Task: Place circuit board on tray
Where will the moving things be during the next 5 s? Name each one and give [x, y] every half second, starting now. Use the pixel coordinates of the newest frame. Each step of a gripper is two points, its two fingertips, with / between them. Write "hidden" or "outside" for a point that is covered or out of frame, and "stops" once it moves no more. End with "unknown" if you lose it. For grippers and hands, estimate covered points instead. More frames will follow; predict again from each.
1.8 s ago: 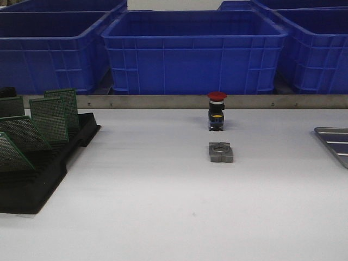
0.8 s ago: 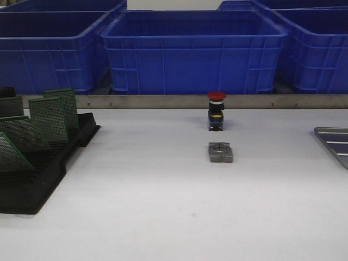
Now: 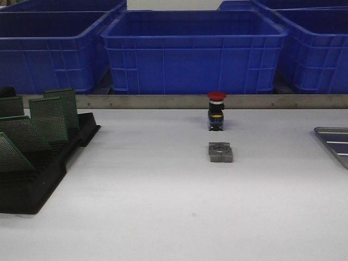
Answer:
green perforated circuit board: [23, 134] [23, 134] [23, 134] [23, 134] [23, 134] [24, 119] [49, 78] [117, 43] [160, 23] [174, 15] [174, 15]
left gripper: outside outside outside [4, 112]/[16, 90] [10, 119]/[15, 108] [14, 108]/[16, 103] [36, 64]/[39, 59] [99, 27]/[103, 21] [136, 9]/[140, 6] [148, 1]/[152, 0] [148, 1]/[152, 0]

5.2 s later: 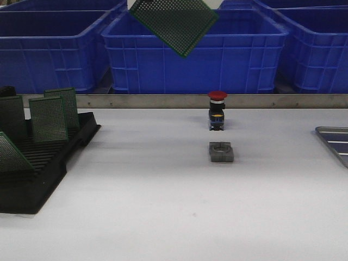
green perforated circuit board: [174, 15] [174, 15] [174, 15] [174, 15] [171, 15] [205, 9] [342, 13] [347, 102] [347, 137] [346, 142] [346, 142]
left gripper: [148, 1]/[152, 0] [148, 1]/[152, 0] [148, 1]/[152, 0] [148, 1]/[152, 0] [148, 0]/[153, 0] [151, 1]/[156, 1] [151, 1]/[156, 1] [151, 1]/[156, 1] [151, 1]/[156, 1] [151, 1]/[155, 1] [140, 7]/[145, 6]
right gripper: outside [270, 11]/[276, 22] outside [187, 11]/[194, 24] [192, 18]/[196, 27] [221, 14]/[226, 24] outside outside outside outside outside

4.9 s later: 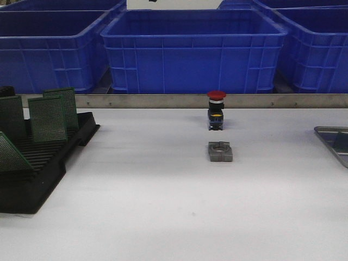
green perforated circuit board: [48, 120] [48, 120] [48, 120] [48, 120] [48, 120] [48, 120] [53, 107] [58, 91] [92, 75] [161, 54] [192, 45]
left gripper: [150, 1]/[155, 1] [98, 34]/[105, 28] [58, 65]/[64, 47] [35, 88]/[40, 66] [39, 98]/[43, 85] [43, 108]/[45, 104] [44, 95]/[47, 91] [46, 80]/[49, 75] [76, 63]/[80, 58] [139, 44]/[145, 36] [169, 35]/[175, 27]
right gripper: outside outside outside outside outside outside outside outside outside [270, 5]/[276, 17] [240, 15]/[247, 28]

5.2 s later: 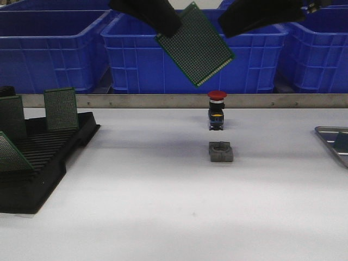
green perforated circuit board: [195, 44] [195, 44] [194, 42] [208, 39] [263, 42] [347, 55] [345, 95] [344, 134] [344, 141] stops
left gripper: [171, 35]/[178, 26] [171, 34]/[178, 26] [172, 31]/[179, 23] [174, 31]/[182, 21] [176, 32]/[184, 20] [176, 32]/[185, 20] [176, 31]/[185, 20] [177, 31]/[185, 20] [177, 30]/[186, 18] [115, 19]/[123, 9] [78, 15]/[86, 7]
right gripper: [220, 22]/[227, 35] [212, 51]/[217, 60] [212, 46]/[217, 56] [224, 44]/[229, 53] [244, 42]/[249, 51] outside outside outside outside outside outside

